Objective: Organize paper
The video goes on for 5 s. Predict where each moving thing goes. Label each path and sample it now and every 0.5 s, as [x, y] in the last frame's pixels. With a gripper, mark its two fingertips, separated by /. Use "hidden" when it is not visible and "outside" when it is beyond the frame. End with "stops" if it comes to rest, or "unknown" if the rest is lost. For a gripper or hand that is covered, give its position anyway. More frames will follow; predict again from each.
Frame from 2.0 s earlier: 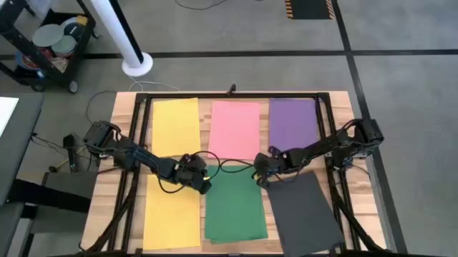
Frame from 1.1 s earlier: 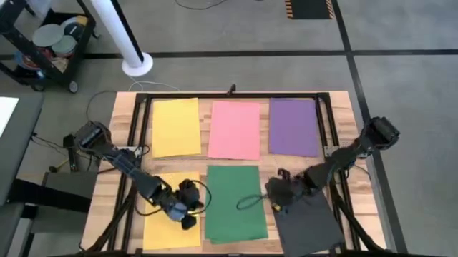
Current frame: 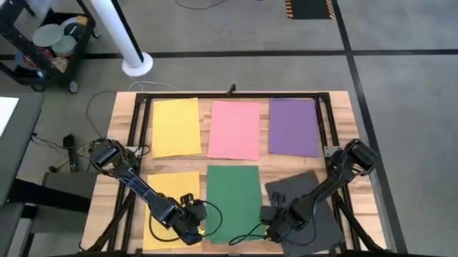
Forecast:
yellow paper sheet: [176, 127] [176, 127] [176, 127] [176, 127] [176, 127] [176, 127] [176, 127] [176, 127] [177, 131] [182, 152] [182, 176]
yellow paper stack: [172, 210] [172, 210] [172, 210] [172, 210] [172, 210] [172, 210] [172, 210] [172, 210] [173, 211] [176, 216] [177, 219]
left gripper: [203, 233]/[202, 229] [205, 235]/[204, 231] [208, 236]/[206, 232] [208, 236]/[207, 232] [205, 228]/[203, 223] [197, 208]/[194, 199] [189, 188]/[186, 175] [183, 171]/[179, 158] [182, 164]/[179, 156] [186, 182]/[184, 178] [185, 206]/[182, 203]
right gripper: [265, 236]/[266, 232] [265, 240]/[267, 234] [261, 242]/[264, 234] [263, 242]/[265, 234] [263, 240]/[265, 233] [260, 236]/[263, 229] [257, 232]/[260, 226] [254, 228]/[257, 222] [250, 224]/[253, 219] stops

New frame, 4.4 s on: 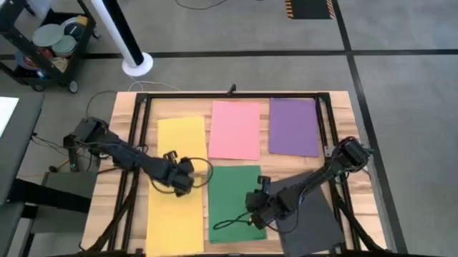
yellow paper sheet: [182, 148] [182, 171] [183, 195] [182, 215] [178, 222] [178, 223] [177, 224] [174, 225] [172, 224] [172, 216] [170, 202]
yellow paper stack: [175, 216] [176, 218] [177, 221] [178, 223] [178, 223] [178, 223] [178, 224] [177, 224] [177, 224] [176, 216] [174, 203]
left gripper: [187, 177]/[185, 173] [185, 201]/[183, 198] [183, 225]/[181, 222] [179, 247]/[176, 244] [172, 253]/[169, 250] [172, 255]/[169, 252] [171, 256]/[168, 253] [170, 256]/[167, 254] [174, 253]/[171, 250] [177, 240]/[175, 237] [178, 222]/[176, 220]

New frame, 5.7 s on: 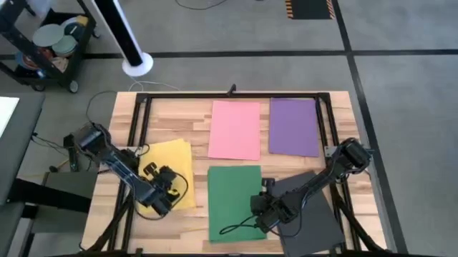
yellow paper sheet: [165, 175] [167, 176] [169, 174] [170, 171] [172, 171] [172, 171] [172, 171] [172, 168] stops
left gripper: [172, 193]/[170, 190] [180, 194]/[177, 191] [182, 197]/[180, 195] [185, 201]/[182, 198] [172, 221]/[166, 217] [169, 227]/[155, 216] [167, 221]/[146, 203] [164, 217]/[144, 197] [169, 216]/[153, 198] [186, 217]/[173, 204] [190, 213]/[182, 207]

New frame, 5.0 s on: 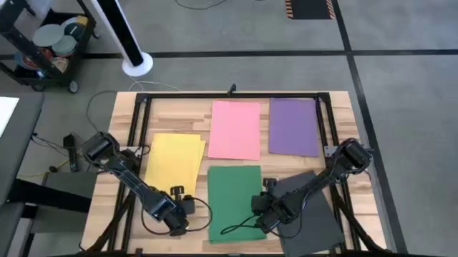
yellow paper sheet: [172, 166] [171, 161] [171, 158] [171, 158] [171, 156] [171, 155] [170, 151] stops
yellow paper stack: [174, 170] [173, 163] [172, 159] [172, 159] [172, 158] [172, 157] [171, 152] stops
black paper stack: [303, 213] [303, 213] [303, 213] [303, 213] [303, 213] [303, 213] [303, 213] [303, 213] [303, 213] [299, 210] [297, 204]
left gripper: [190, 213]/[182, 207] [194, 205]/[187, 199] [195, 201]/[188, 196] [190, 193]/[182, 189] [182, 196]/[164, 182] [179, 194]/[161, 180] [177, 190]/[158, 177] [183, 196]/[164, 182] [186, 203]/[170, 188] stops
right gripper: [256, 226]/[259, 220] [256, 225]/[259, 219] [256, 225]/[259, 219] [257, 225]/[260, 219] [258, 225]/[260, 219] [258, 225]/[260, 219] [258, 225]/[260, 219] [261, 227]/[263, 221] [275, 228]/[278, 223] [279, 221]/[281, 217] [276, 214]/[279, 210]

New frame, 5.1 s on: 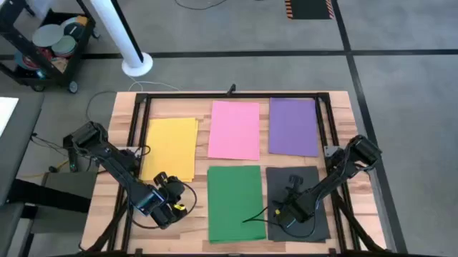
left gripper: [185, 205]/[170, 189] [185, 205]/[170, 189] [186, 206]/[171, 189] [193, 208]/[182, 191] [207, 212]/[203, 194] [213, 206]/[213, 191] stops
right gripper: [276, 213]/[278, 209] [277, 213]/[280, 210] [273, 219]/[276, 214] [279, 226]/[283, 219] [303, 228]/[308, 218] [306, 223]/[311, 215] [308, 224]/[313, 216] [309, 225]/[315, 216] stops

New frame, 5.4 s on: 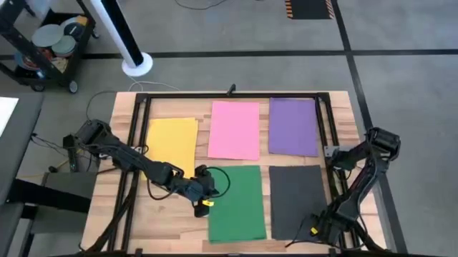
black paper stack: [298, 202] [298, 202] [298, 202] [298, 202] [298, 202] [298, 202] [290, 203] [288, 203] [290, 203] [293, 203] [295, 203]
right gripper: [311, 228]/[317, 219] [310, 229]/[317, 219] [310, 229]/[316, 220] [309, 229]/[316, 219] [310, 229]/[316, 220] [309, 231]/[316, 221] [303, 234]/[308, 225] [303, 232]/[309, 223] [301, 228]/[307, 219] [298, 224]/[304, 215] [296, 219]/[301, 211]

